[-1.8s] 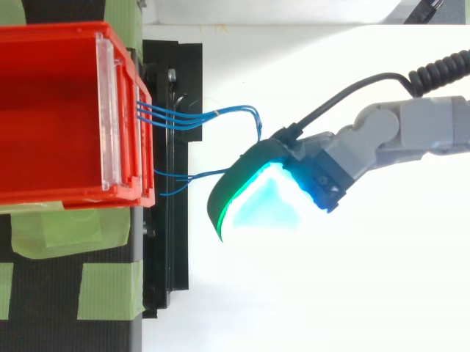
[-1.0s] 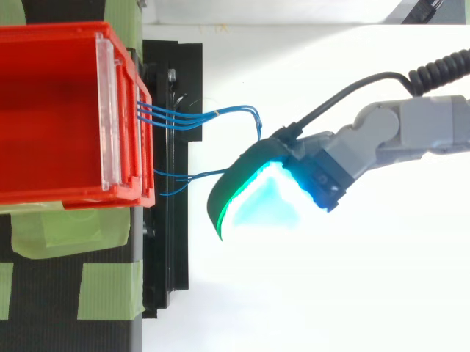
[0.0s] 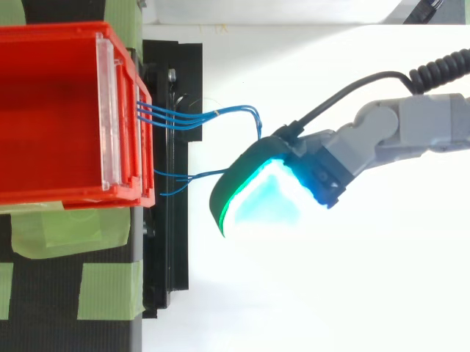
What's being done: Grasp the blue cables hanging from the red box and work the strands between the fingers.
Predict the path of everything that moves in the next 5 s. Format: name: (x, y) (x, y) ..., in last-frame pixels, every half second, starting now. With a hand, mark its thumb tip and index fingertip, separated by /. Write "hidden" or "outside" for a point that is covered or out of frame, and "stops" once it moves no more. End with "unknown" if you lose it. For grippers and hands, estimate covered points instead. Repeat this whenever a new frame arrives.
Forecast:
five-fingered robot hand: (469, 294)/(237, 230) (469, 277)/(238, 221) (468, 205)/(251, 174) (467, 132)/(264, 127) (439, 104)/(275, 95) (423, 72)/(285, 67) (429, 45)/(293, 40) (434, 28)/(300, 19) (411, 42)/(291, 26) (371, 73)/(263, 52) (347, 99)/(248, 69)

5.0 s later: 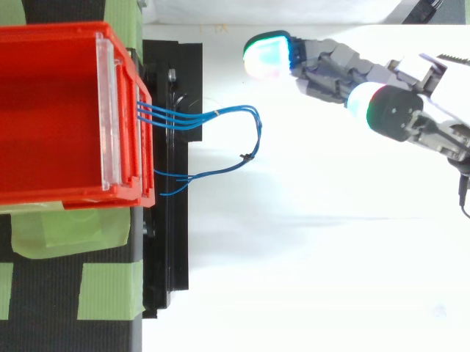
five-fingered robot hand: (347, 99)/(248, 69) (333, 112)/(232, 73) (316, 131)/(220, 84) (278, 142)/(195, 106) (249, 143)/(174, 116) (238, 150)/(158, 123) (232, 149)/(151, 125) (228, 146)/(147, 126) (223, 142)/(143, 126) (228, 138)/(148, 124) (234, 134)/(156, 122)

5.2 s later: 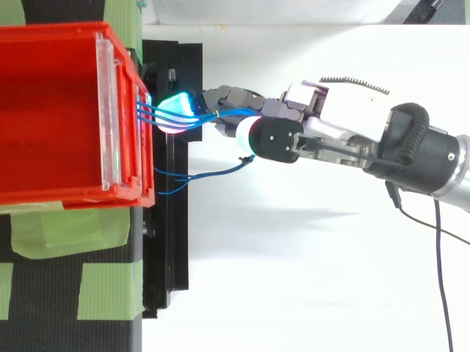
blue cable bundle: (204, 137) (205, 139) (208, 146) (214, 147) (232, 135) (231, 133) (231, 133) (248, 125) (254, 118) (249, 118) (252, 122)
five-fingered robot hand: (236, 133)/(159, 121) (241, 132)/(156, 112) (239, 144)/(156, 111) (236, 156)/(161, 121) (238, 166)/(159, 128) (239, 169)/(162, 132) (239, 166)/(162, 136) (286, 154)/(194, 119) (303, 141)/(206, 107) (288, 138)/(202, 106) (283, 145)/(213, 112)

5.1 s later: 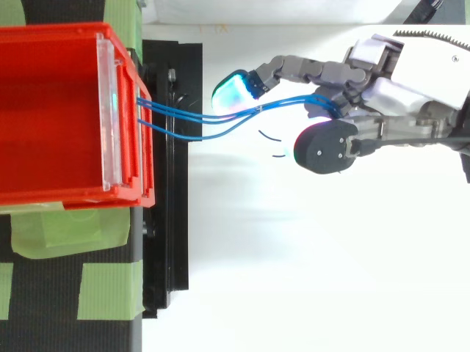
blue cable bundle: (253, 122) (253, 122) (253, 122) (253, 122) (253, 122) (252, 118) (252, 113) (254, 110) (259, 108) (264, 105) (267, 105)
five-fingered robot hand: (283, 147)/(216, 114) (283, 147)/(217, 114) (283, 147)/(217, 114) (283, 147)/(219, 120) (283, 147)/(222, 125) (272, 137)/(213, 118) (262, 126)/(203, 111) (258, 127)/(201, 109) (258, 136)/(204, 110) (257, 142)/(208, 111) (255, 139)/(216, 114)

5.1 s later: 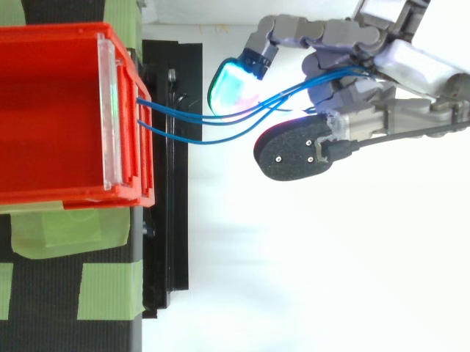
blue cable bundle: (268, 105) (277, 108) (278, 105) (277, 93) (276, 86) (264, 94) (247, 107) stops
five-fingered robot hand: (254, 139)/(218, 114) (262, 135)/(242, 128) (248, 126)/(237, 123) (236, 110)/(227, 106) (227, 105)/(219, 97) (221, 114)/(218, 107) (209, 129)/(209, 123) (206, 132)/(205, 127) (205, 127)/(192, 129) (206, 123)/(190, 127) (207, 121)/(190, 125)

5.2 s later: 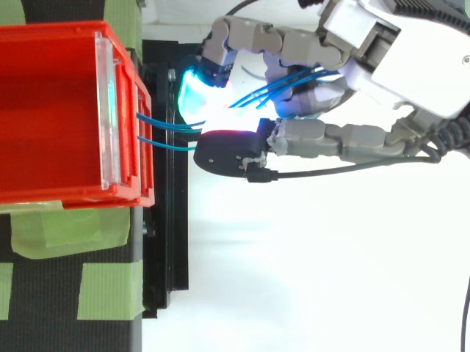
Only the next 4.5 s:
blue cable bundle: (247, 109) (252, 111) (257, 113) (262, 117) (264, 121) (266, 119) (267, 116) stops
five-fingered robot hand: (207, 120)/(190, 125) (211, 123)/(188, 130) (214, 126)/(185, 136) (221, 130)/(189, 143) (229, 136)/(200, 150) (231, 132)/(201, 146) (231, 128)/(201, 143) (232, 128)/(202, 143) (233, 129)/(203, 144) (234, 124)/(211, 137)

